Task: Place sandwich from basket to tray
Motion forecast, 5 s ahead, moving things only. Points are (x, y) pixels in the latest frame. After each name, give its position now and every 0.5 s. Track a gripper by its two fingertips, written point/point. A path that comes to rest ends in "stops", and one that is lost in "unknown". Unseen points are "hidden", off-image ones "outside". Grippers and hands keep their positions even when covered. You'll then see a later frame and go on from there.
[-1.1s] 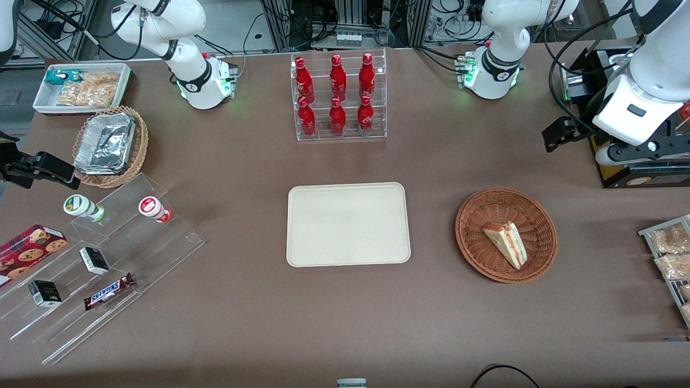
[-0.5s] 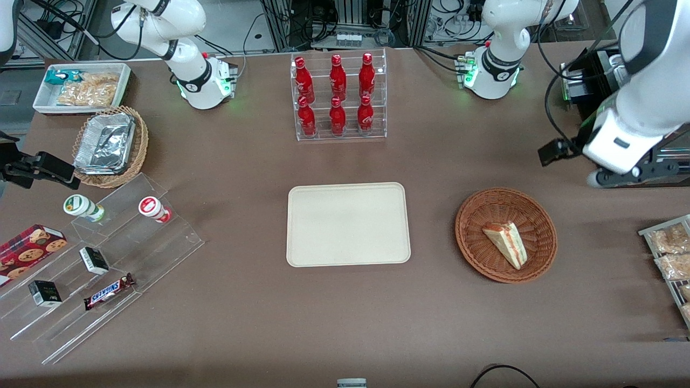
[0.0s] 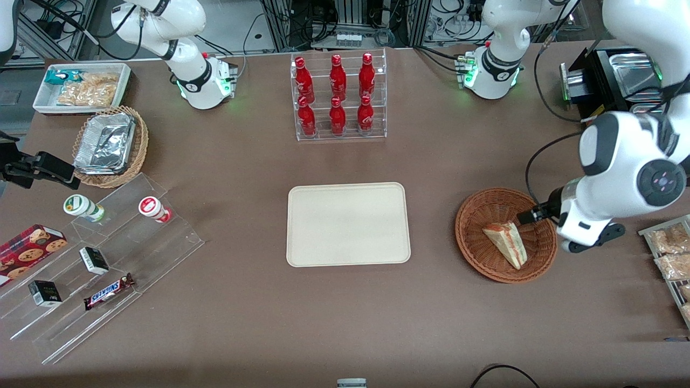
triangular sandwich: (506, 244) (506, 244) (506, 244) (494, 243) (468, 242) (386, 216) (362, 223) (354, 228) stops
gripper: (522, 217)/(552, 204) (512, 236)/(536, 217) (498, 240)/(520, 222) (499, 237)/(509, 228) (470, 232)/(476, 229) (385, 198)/(391, 197) (352, 204)/(358, 203) (343, 217)/(367, 215) (378, 224)/(411, 216) (472, 219)/(509, 207) (528, 180)/(570, 172)

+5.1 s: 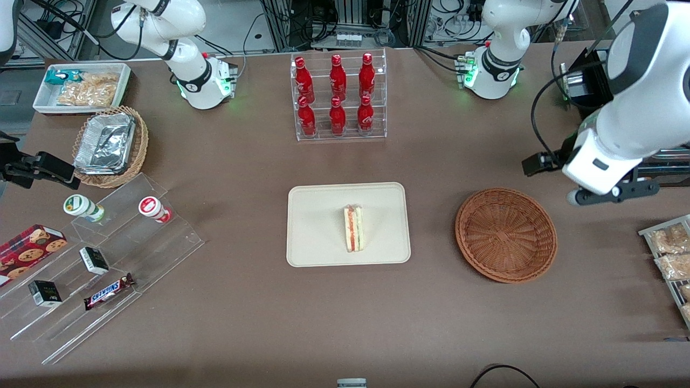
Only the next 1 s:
gripper: (530, 172)/(573, 164) (548, 153)/(592, 145) (552, 155)/(596, 148)

